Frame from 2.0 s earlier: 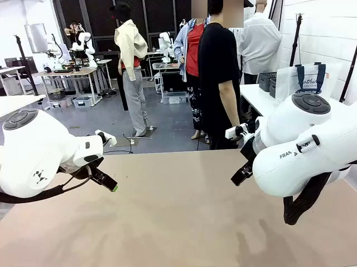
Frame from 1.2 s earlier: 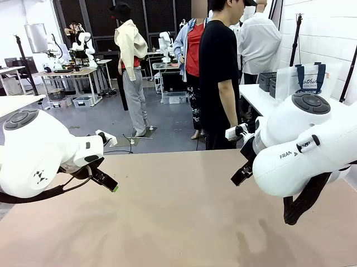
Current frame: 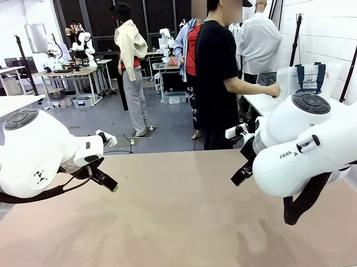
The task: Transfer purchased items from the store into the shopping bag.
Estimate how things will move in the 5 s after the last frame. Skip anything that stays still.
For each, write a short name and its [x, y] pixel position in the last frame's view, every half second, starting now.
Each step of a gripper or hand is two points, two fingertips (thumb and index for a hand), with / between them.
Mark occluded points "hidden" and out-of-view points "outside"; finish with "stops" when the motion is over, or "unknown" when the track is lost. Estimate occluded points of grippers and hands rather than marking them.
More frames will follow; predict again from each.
translucent shopping bag with navy handles: [307, 87] [307, 87] [303, 84] [289, 75] [255, 83] [219, 106] [197, 129] [187, 149] [181, 162] [178, 165] [178, 165]
hand on the left: [279, 85]/[279, 92] [280, 86]/[280, 92] [276, 84]/[276, 90] [261, 78]/[262, 84] [228, 81]/[229, 87] [205, 93]/[203, 102] [183, 104]/[182, 116] [176, 121]/[173, 134] [169, 128]/[165, 142] [166, 128]/[161, 140] [158, 127]/[152, 138]
hand on the right: outside outside outside [240, 101]/[237, 109] [226, 106]/[224, 114] outside [214, 131]/[217, 143] [210, 149]/[210, 163] [204, 157]/[207, 172] [205, 147]/[210, 171] outside
robot's left gripper: [115, 190]/[97, 179] [115, 190]/[97, 179] [115, 190]/[97, 179] [115, 190]/[97, 179] [115, 190]/[97, 179] [115, 190]/[97, 179] [113, 186]/[96, 174] [108, 176]/[91, 161] [101, 158]/[84, 140] [102, 159]/[85, 140] [105, 162]/[89, 144]
robot's right gripper: [253, 170]/[234, 184] [253, 170]/[234, 184] [253, 170]/[234, 184] [253, 170]/[234, 184] [253, 170]/[234, 184] [253, 170]/[234, 184] [245, 173]/[227, 187] [242, 172]/[223, 185] [239, 168]/[221, 181] [238, 165]/[220, 178] [237, 164]/[219, 177]

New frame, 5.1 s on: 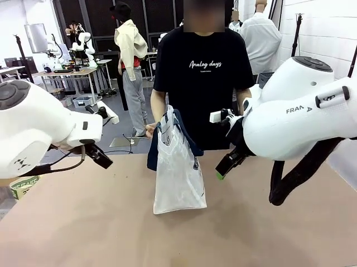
translucent shopping bag with navy handles: [178, 165] [178, 165] [178, 165] [178, 165] [178, 165] [178, 165] [178, 165] [178, 165] [178, 165] [175, 163] [171, 160]
dark gray plastic basket: hidden hidden [295, 88] [295, 88] [295, 88] [295, 88] [295, 88] [295, 88] [293, 79] [294, 85] [294, 91]
hand on the left: [156, 127]/[150, 137] [161, 129]/[156, 138] [173, 136]/[170, 144] [197, 149]/[193, 158] [218, 155]/[213, 163] [236, 149]/[229, 155] [254, 143]/[244, 147] [255, 141]/[245, 147] [255, 141]/[244, 146] [249, 141]/[240, 147] [242, 141]/[235, 147]
hand on the right: outside outside [233, 135]/[239, 142] [226, 126]/[232, 131] [231, 114]/[236, 120] [253, 97]/[256, 107] [276, 81]/[276, 93] [277, 81]/[276, 93] [275, 73]/[276, 85] [273, 77]/[273, 88] [271, 80]/[269, 91]
robot's left gripper: [111, 165]/[95, 148] [118, 138]/[101, 126] [132, 116]/[114, 106] [135, 117]/[117, 107] [149, 114]/[125, 111] [152, 116]/[129, 113] [160, 120]/[136, 119] [167, 125]/[143, 125] [168, 129]/[145, 129] [165, 133]/[150, 133] [154, 134]/[151, 134]
robot's right gripper: [235, 163]/[217, 176] [227, 140]/[207, 148] [207, 105]/[186, 109] [205, 103]/[183, 107] [200, 107]/[176, 107] [197, 108]/[173, 108] [194, 119]/[171, 120] [194, 121]/[171, 122] [194, 124]/[172, 125] [190, 131]/[179, 132] [188, 129]/[188, 129]

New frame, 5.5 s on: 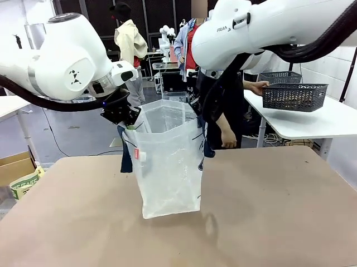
translucent shopping bag with navy handles: [168, 157] [170, 158] [171, 159] [172, 159] [172, 159] [172, 159] [173, 159] [174, 159] [176, 160] stops
dark gray plastic basket: [295, 97] [287, 114] [280, 131] [277, 149] [278, 165] [277, 171] stops
brown spiral notebook: [291, 99] [283, 115] [274, 131] [269, 148] [269, 162] [267, 166] [268, 154] [265, 148] [259, 152] [258, 154] [258, 155]
hand on the left: [236, 142]/[230, 147] [235, 137]/[231, 143] [235, 132]/[231, 139] [239, 129]/[234, 140] [243, 133]/[237, 148] [238, 136]/[235, 150] [248, 126]/[244, 136] [253, 126]/[250, 135] [249, 135]/[250, 147] [246, 139]/[248, 151] [246, 140]/[248, 152]
hand on the right: [268, 83]/[266, 95] [266, 94]/[267, 105] [263, 104]/[268, 116] [260, 117]/[267, 128] [255, 125]/[263, 136] [253, 125]/[261, 136] [267, 128]/[279, 134] [277, 142]/[292, 148] [283, 167]/[296, 173] [289, 176]/[299, 179] [289, 176]/[298, 179]
robot's left gripper: [132, 131]/[132, 131] [134, 129]/[134, 129] [137, 132]/[137, 132] [138, 132]/[138, 132] [138, 132]/[138, 132] [138, 132]/[138, 132] [138, 132]/[138, 132] [140, 132]/[140, 132] [143, 135]/[142, 135] [143, 136]/[142, 136] [140, 138]/[140, 138]
robot's right gripper: [202, 126]/[201, 126] [208, 128]/[208, 128] [214, 128]/[214, 128] [215, 129]/[215, 129] [215, 128]/[215, 128] [215, 128]/[215, 128] [215, 128]/[215, 128] [215, 128]/[215, 128] [216, 131]/[216, 131] stops

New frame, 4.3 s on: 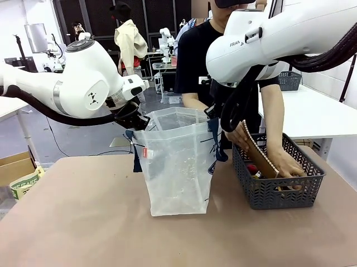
brown spiral notebook: [259, 154] [257, 155] [257, 150] [245, 128] [218, 123] [191, 118] [176, 128] [180, 177] stops
black stapler: hidden hidden hidden [276, 142] [249, 120] [223, 98] [206, 83] [203, 77] [168, 97] [173, 187] [177, 192]
white glue stick with blue cap: [259, 174] [257, 173] [253, 170] [254, 169] [254, 169] [254, 169] [254, 169] [254, 169] [254, 169] [254, 169] hidden
yellow and black hand tool: [278, 182] hidden hidden [270, 177] stops
hand on the left: [247, 137]/[248, 150] [245, 140]/[248, 152] [245, 135]/[247, 147] [232, 116]/[234, 124] [202, 104]/[208, 112] [172, 93]/[183, 99] [157, 97]/[162, 106] [170, 95]/[158, 102] [167, 101]/[161, 111] [168, 95]/[161, 107] [202, 121]/[197, 133]
hand on the right: [288, 176]/[300, 179] [290, 176]/[299, 180] [285, 169]/[295, 173] [268, 139]/[283, 145] [243, 121]/[255, 127] [218, 103]/[228, 109] [202, 90]/[210, 98] [199, 86]/[206, 92] [175, 103]/[167, 88] [180, 131]/[156, 115] [210, 146]/[199, 138]

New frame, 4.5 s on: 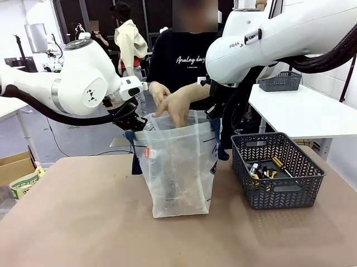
black stapler: [173, 187] [177, 192] [181, 196] [184, 199] [182, 199] stops
white glue stick with blue cap: [254, 169] hidden hidden hidden [264, 170] [269, 169] [255, 136] [202, 79] [173, 134] [172, 192] [173, 196]
yellow tape measure: [254, 180] hidden hidden hidden hidden [256, 175] [245, 148] [201, 98] [179, 134] [182, 175] [182, 177]
black-handled scissors: [264, 174] [265, 174] [267, 174] [271, 172] [283, 160] [292, 156] [283, 167] hidden [181, 84] [177, 101] [177, 135]
yellow and black hand tool: [270, 177] [270, 177] [270, 177] [272, 175] [281, 165] [289, 161] hidden hidden [177, 82] [174, 94] [170, 129]
hand on the left: [168, 95]/[161, 107] [202, 121]/[197, 133] [235, 148]/[232, 158] [263, 170]/[261, 178] [264, 171]/[264, 179] [264, 169]/[263, 177] [252, 140]/[250, 149] [205, 85]/[204, 93] [174, 89]/[164, 100] [172, 79]/[163, 92] [192, 76]/[189, 87]
hand on the right: [180, 131]/[156, 115] [210, 146]/[199, 138] [240, 161]/[242, 160] [265, 170]/[278, 176] [273, 161]/[287, 165] [280, 160]/[295, 161] [275, 168]/[289, 171] [247, 127]/[256, 133] [198, 85]/[202, 96] [172, 94]/[180, 105] [195, 119]/[209, 129]
robot's left gripper: [141, 138]/[140, 138] [142, 137]/[141, 137] [141, 137]/[140, 137] [139, 136]/[139, 136] [137, 136]/[136, 136] stops

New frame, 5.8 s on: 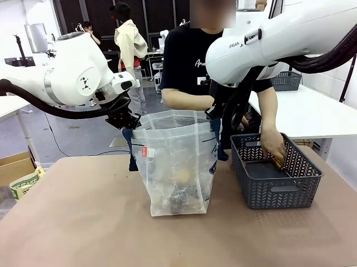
yellow and black screwdriver: [283, 167] [277, 168] [268, 166] [262, 164] [262, 157] [268, 127] [231, 123] [194, 119] [172, 152] [162, 199] [160, 201]
black and red pen: [247, 168] [247, 169] [252, 172] [255, 173] [252, 165] [243, 124] [211, 120] [179, 116] [171, 149] [176, 195] [176, 195]
hand on the left: [246, 121]/[244, 129] [253, 158]/[249, 166] [252, 167]/[248, 172] [252, 168]/[248, 173] [252, 159]/[248, 165] [244, 120]/[242, 127] [215, 116]/[211, 124] [185, 111]/[180, 121] [176, 97]/[173, 106] [177, 89]/[178, 97] [172, 123]/[168, 132]
hand on the right: [266, 157]/[282, 165] [267, 164]/[281, 169] [262, 158]/[273, 167] [262, 156]/[270, 165] [265, 152]/[271, 158] [265, 121]/[271, 129] [229, 115]/[234, 126] [192, 109]/[198, 123] [184, 97]/[183, 113] [203, 94]/[197, 109] [246, 132]/[249, 141]

